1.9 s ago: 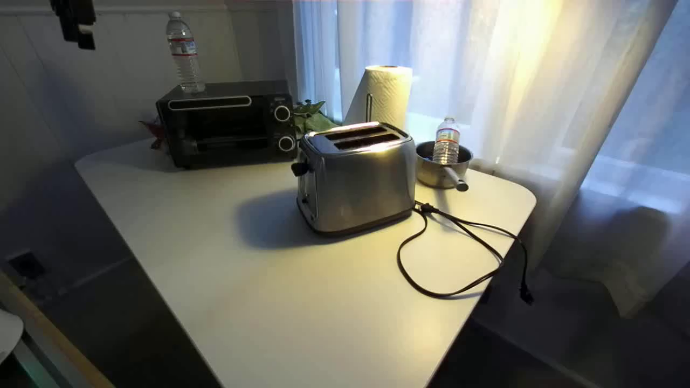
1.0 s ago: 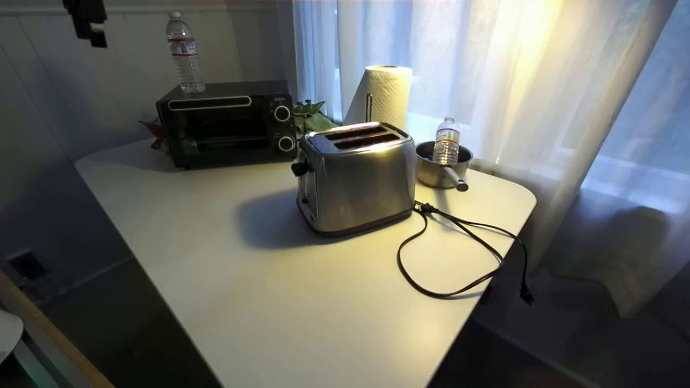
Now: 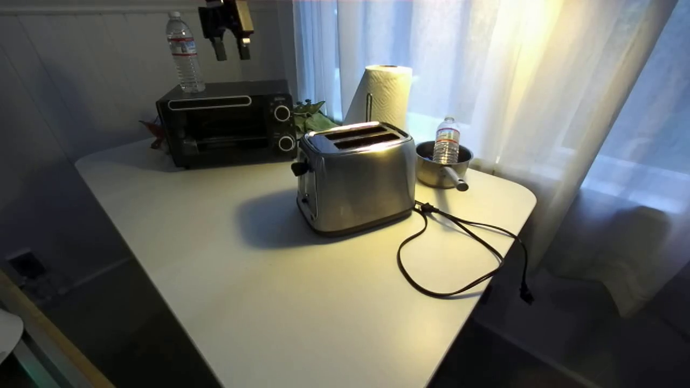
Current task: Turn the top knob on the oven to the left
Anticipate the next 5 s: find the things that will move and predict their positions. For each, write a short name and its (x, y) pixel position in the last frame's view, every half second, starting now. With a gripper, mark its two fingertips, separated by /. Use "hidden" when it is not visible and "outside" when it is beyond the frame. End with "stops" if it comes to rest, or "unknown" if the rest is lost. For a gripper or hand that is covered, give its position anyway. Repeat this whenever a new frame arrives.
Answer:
gripper: (246, 60)/(225, 61) (256, 64)/(234, 66) (282, 78)/(254, 80) (300, 99)/(270, 99) (310, 104)/(280, 103) (311, 108)/(282, 107) (314, 109)/(285, 108) (313, 110)/(284, 108) (307, 112)/(278, 110) (306, 114)/(277, 111) (305, 118)/(276, 115)

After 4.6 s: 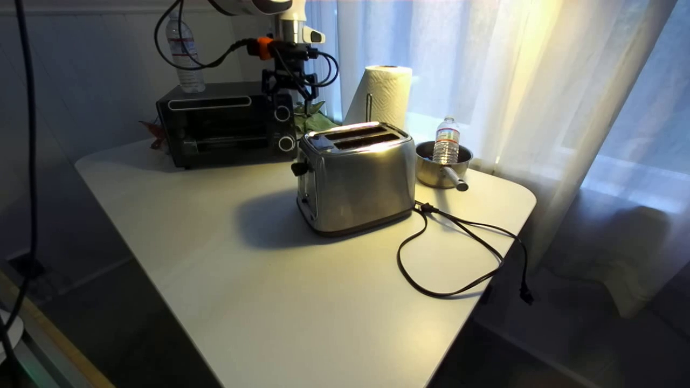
gripper: (306, 114)/(277, 111) (305, 120)/(276, 117) (306, 130)/(277, 125) (301, 113)/(272, 108) (309, 100)/(280, 96) (314, 108)/(285, 104) (318, 113)/(290, 110) (318, 113)/(290, 110) (313, 114)/(285, 111) stops

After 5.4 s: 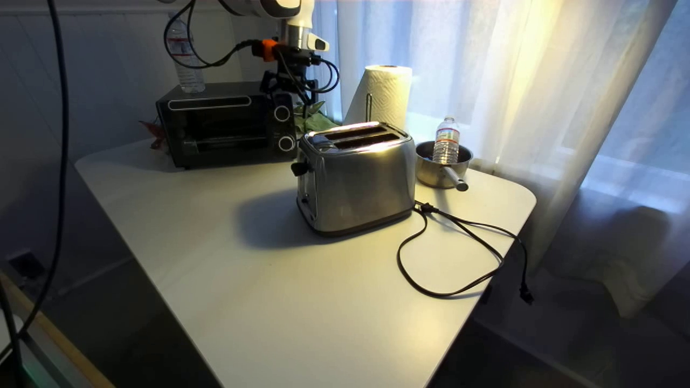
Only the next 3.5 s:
gripper: (304, 118)/(276, 113) (303, 120)/(275, 114) (302, 121)/(274, 114) (301, 121)/(273, 114) (297, 105)/(269, 97) (291, 72)/(263, 66) (277, 42)/(246, 38) (246, 54)/(214, 49)

